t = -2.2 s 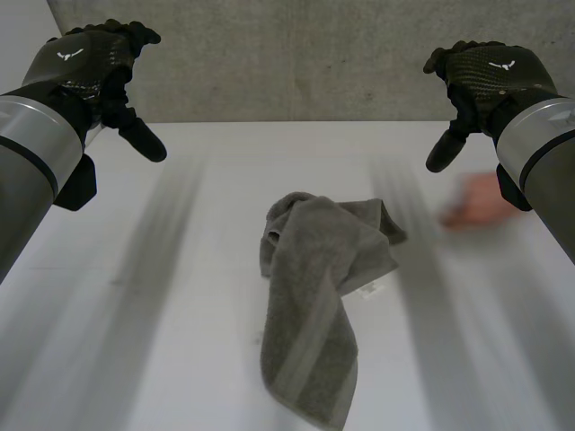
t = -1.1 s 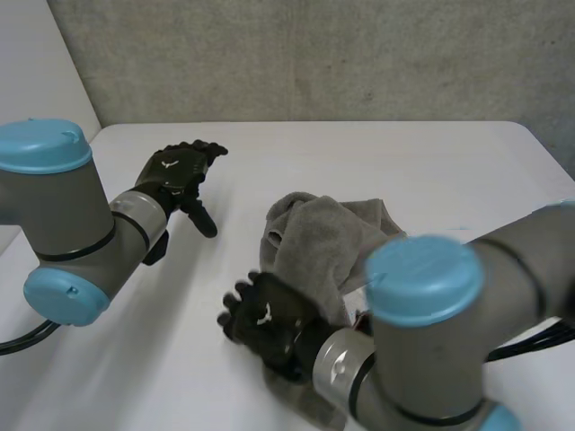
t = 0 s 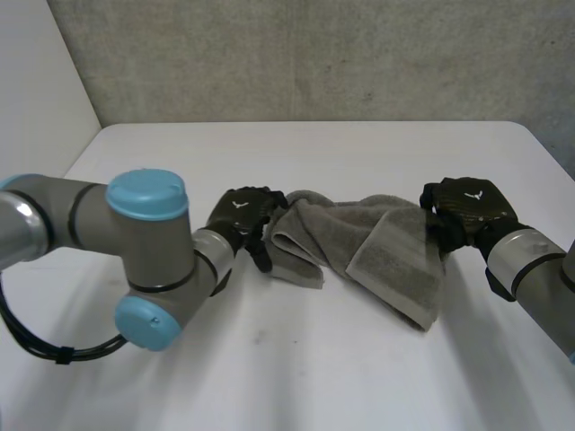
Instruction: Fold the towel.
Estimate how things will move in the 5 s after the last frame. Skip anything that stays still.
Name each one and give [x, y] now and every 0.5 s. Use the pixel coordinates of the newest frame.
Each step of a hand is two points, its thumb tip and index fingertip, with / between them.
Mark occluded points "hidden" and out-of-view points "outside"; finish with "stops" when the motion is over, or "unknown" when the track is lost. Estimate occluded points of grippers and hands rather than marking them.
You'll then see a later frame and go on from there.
gray towel: [364, 248] [371, 236] [379, 224] [328, 182] [281, 195] [279, 230] [283, 251] [283, 256] [281, 253] [279, 249] [283, 242]
left robot hand: [267, 268]/[286, 205] [268, 237]/[284, 194] [269, 206]/[282, 183] [190, 104]/[206, 89] [155, 79]/[170, 66] [175, 163]/[186, 149] [182, 222]/[193, 205] [177, 222]/[189, 204] [177, 222]/[189, 203] [178, 225]/[190, 206] [178, 233]/[191, 214]
right robot hand: [440, 242]/[426, 214] [451, 211]/[440, 185] [462, 180]/[455, 155] [446, 107]/[449, 74] [395, 120]/[387, 86] [374, 203]/[340, 157] [408, 254]/[367, 193] [390, 335]/[360, 280] [363, 343]/[337, 292] [352, 321]/[328, 273] [391, 260]/[374, 226]

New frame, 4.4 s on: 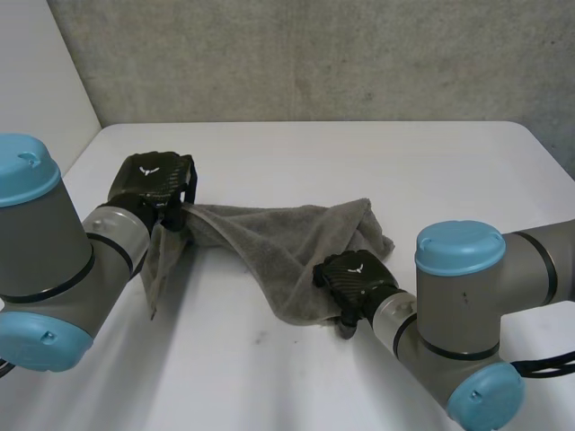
gray towel: [279, 251] [283, 244] [287, 237] [290, 242] [307, 242] [346, 229] [355, 227] [309, 246] [292, 138] [298, 108] [293, 192]
left robot hand: [178, 224]/[190, 205] [178, 231]/[190, 212] [179, 239]/[191, 220] [207, 269]/[222, 236] [227, 289]/[241, 250] [225, 285]/[233, 260] [171, 245]/[185, 216] [130, 213]/[149, 185] outside outside [148, 233]/[160, 215]
right robot hand: [344, 333]/[319, 283] [383, 272]/[365, 235] [422, 211]/[410, 187] [452, 217]/[442, 196] [485, 213]/[474, 192] [525, 169]/[515, 149] [536, 183]/[525, 164] [517, 218]/[502, 200] outside outside [431, 260]/[414, 241]

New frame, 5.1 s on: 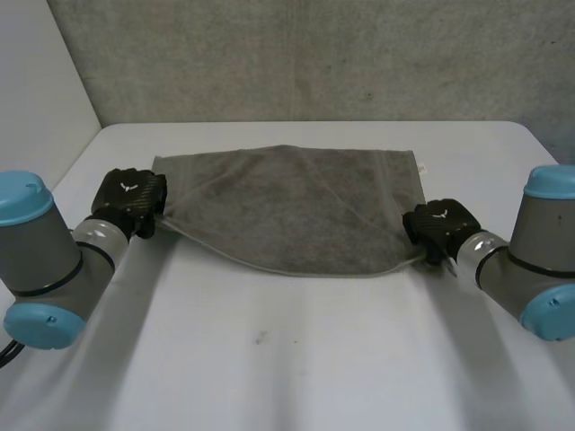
gray towel: [292, 208] [301, 235] [310, 262] [310, 255] [308, 239] [308, 239] [317, 243] [326, 247] [334, 251] stops
left robot hand: [148, 233]/[160, 215] [129, 277]/[154, 247] [111, 322]/[148, 279] [140, 280]/[170, 239] [181, 215]/[199, 181] [175, 220]/[196, 145] [170, 233]/[190, 156] [166, 247]/[184, 167] [161, 260]/[179, 178] [164, 262]/[183, 179] [168, 263]/[186, 180]
right robot hand: [431, 260]/[414, 241] [476, 287]/[447, 261] [521, 313]/[480, 281] [493, 272]/[460, 239] [447, 214]/[427, 181] [475, 211]/[452, 149] [417, 220]/[393, 169] [359, 229]/[333, 189] [301, 238]/[274, 209] [360, 251]/[335, 219] [419, 263]/[396, 228]

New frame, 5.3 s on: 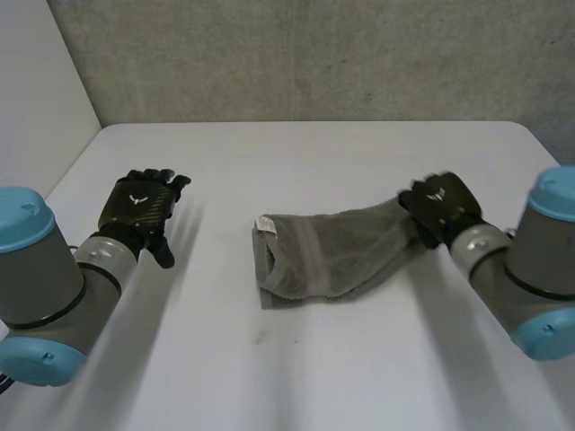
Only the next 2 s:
gray towel: [333, 254] [305, 255] [307, 258] [302, 261] [297, 264]
left robot hand: [169, 264]/[188, 181] [188, 258]/[206, 173] [260, 230]/[273, 141] [266, 259]/[275, 178] [273, 289]/[276, 214]
right robot hand: [429, 243]/[407, 208] [296, 285]/[268, 242] [371, 256]/[349, 182] [354, 267]/[330, 198] [337, 279]/[310, 214]

